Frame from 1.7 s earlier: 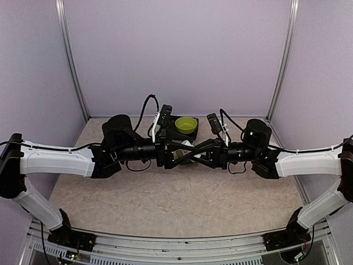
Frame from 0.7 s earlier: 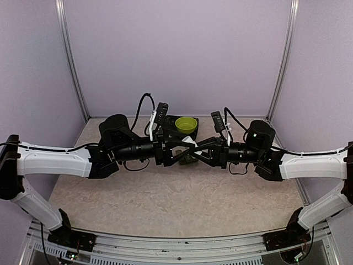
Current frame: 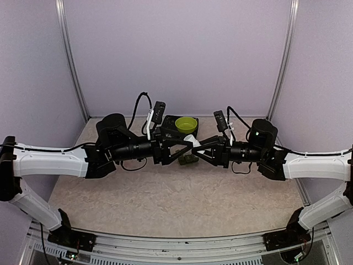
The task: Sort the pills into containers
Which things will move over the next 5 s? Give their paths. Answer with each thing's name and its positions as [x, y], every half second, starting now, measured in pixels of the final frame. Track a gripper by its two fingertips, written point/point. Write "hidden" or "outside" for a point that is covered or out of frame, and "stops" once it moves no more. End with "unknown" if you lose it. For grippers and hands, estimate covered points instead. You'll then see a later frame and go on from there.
robot's left gripper: [187, 136]/[192, 145] [184, 136]/[191, 144] [186, 136]/[193, 144] [187, 136]/[193, 143] [188, 138]/[194, 145] [188, 136]/[193, 142] [188, 136]/[193, 142] [188, 136]/[193, 142] [189, 138]/[193, 143] [189, 138]/[193, 142] [188, 135]/[191, 138]

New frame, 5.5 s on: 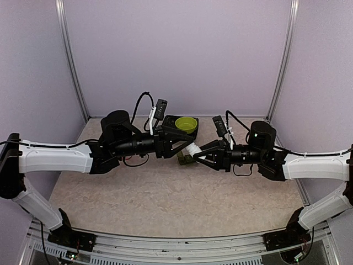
white bottle cap: [190, 142] [191, 145] [191, 146] [190, 145] [190, 144] [180, 144] [173, 144] hidden hidden hidden [157, 172]
robot's left gripper: [186, 134]/[192, 140] [187, 137]/[192, 142] [189, 141]/[193, 146] [190, 142]/[192, 144] [189, 140]/[191, 143] [183, 134]/[186, 136] [163, 143]/[169, 145] [155, 165]/[162, 167] [153, 168]/[163, 170] [149, 159]/[164, 162] [144, 157]/[163, 160]

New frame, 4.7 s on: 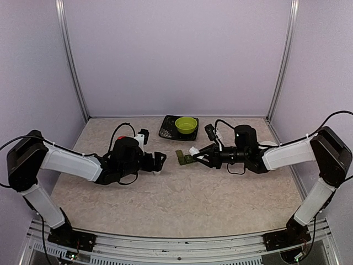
white pill bottle: [196, 153] [192, 153] [191, 156] [190, 155] [191, 158] stops
robot's left gripper: [146, 154]/[165, 156] [143, 157]/[163, 159] [143, 158]/[162, 160] [144, 158]/[162, 160] [144, 159]/[163, 160] [144, 159]/[163, 161] [143, 160]/[162, 162] [143, 162]/[162, 164] stops
robot's right gripper: [194, 156]/[197, 153] [190, 154]/[193, 151] [189, 160]/[192, 157] [188, 158]/[192, 156] [189, 161]/[193, 159] stops

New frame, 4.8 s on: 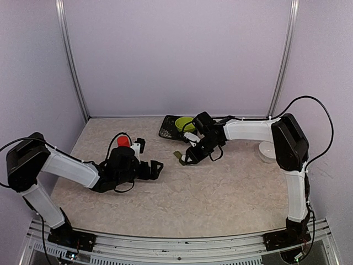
white pill bottle: [188, 158] [189, 158] [189, 160] [189, 160] [189, 159] [189, 159] [190, 160] [193, 161] [195, 160] [206, 150] [215, 141]
robot's right gripper: [187, 163]/[191, 160] [188, 162]/[192, 159] [188, 165]/[192, 162] [188, 165]/[193, 162] [187, 165]/[192, 161] [188, 164]/[192, 161] [188, 162]/[192, 159] [191, 166]/[195, 162] [192, 163]/[196, 160] [201, 152]/[206, 148] [218, 139]/[223, 134]

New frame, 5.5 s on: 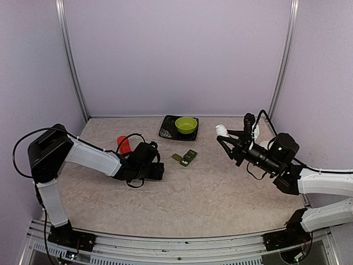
white pill bottle: [224, 134] [222, 135] [219, 140] [216, 145] [213, 151] [210, 157] stops
white bottle cap: hidden hidden hidden hidden hidden [197, 148] [199, 146] [200, 145] [202, 147] [203, 149] [204, 151]
robot's left gripper: [149, 168]/[163, 170] [150, 170]/[161, 172] [155, 171]/[160, 172] [167, 157]/[172, 159] [185, 142]/[190, 143] [195, 149]/[199, 150] [196, 146]/[200, 147] [198, 144]/[202, 145] [199, 148]/[203, 149] [201, 149]/[205, 150] [201, 150]/[205, 151]
robot's right gripper: [218, 137]/[223, 132] [217, 138]/[222, 134] [216, 139]/[221, 135] [212, 153]/[215, 147] [211, 162]/[212, 155] [206, 162]/[208, 154] stops

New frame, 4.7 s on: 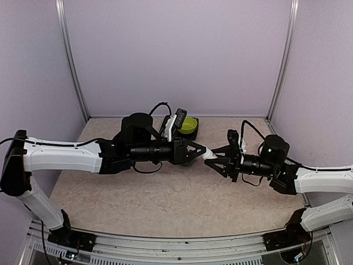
white pill bottle: [210, 156] [211, 157] [211, 157] [210, 159] [209, 165] [208, 167] [208, 163] [208, 159] [208, 155] [206, 157] [206, 158]
white bottle cap: [204, 150] [205, 152] [205, 151] [204, 153] [203, 159] [202, 160] [202, 157] [202, 153] [202, 149] [201, 151] [200, 152]
robot's left gripper: [201, 149]/[205, 150] [202, 151]/[206, 151] [203, 151]/[207, 152] [204, 152]/[206, 154] [203, 157]/[203, 162] [205, 164]/[205, 173] [205, 159]/[204, 179] [198, 150]/[200, 168] [197, 146]/[200, 158] [198, 146]/[201, 158] [199, 146]/[203, 158]
robot's right gripper: [205, 161]/[207, 153] [205, 161]/[208, 154] [205, 161]/[208, 154] [205, 163]/[207, 157] [205, 172]/[204, 165] [202, 177]/[201, 171] [201, 174]/[200, 167] [203, 168]/[203, 161] [204, 161]/[205, 155] [203, 162]/[204, 156] [202, 163]/[202, 157]

